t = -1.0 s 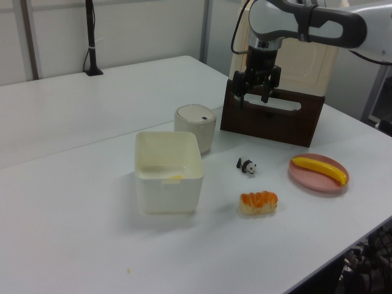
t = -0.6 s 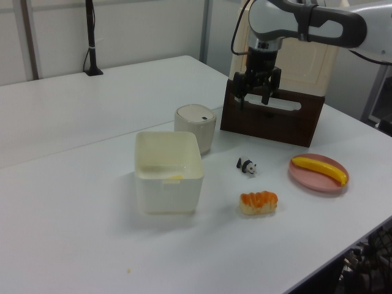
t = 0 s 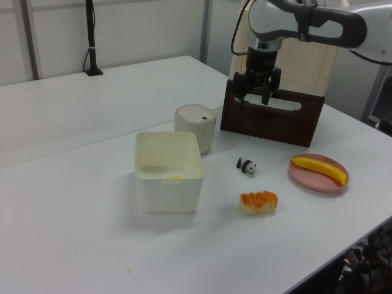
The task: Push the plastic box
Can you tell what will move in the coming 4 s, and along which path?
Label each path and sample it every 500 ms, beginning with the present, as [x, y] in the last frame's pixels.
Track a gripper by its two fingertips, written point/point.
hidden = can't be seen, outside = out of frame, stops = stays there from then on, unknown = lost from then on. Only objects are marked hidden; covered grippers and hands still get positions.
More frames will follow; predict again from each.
white plastic box: [168, 171] [168, 171] [168, 171] [168, 171] [168, 171] [168, 171] [167, 171] [158, 170] [145, 169]
gripper: [264, 105]/[240, 110] [264, 105]/[240, 110] [265, 106]/[241, 111] [264, 106]/[240, 111] [262, 108]/[238, 113] [243, 120]/[224, 129] [219, 142]/[213, 156] [199, 155]/[196, 172] [185, 154]/[183, 173]

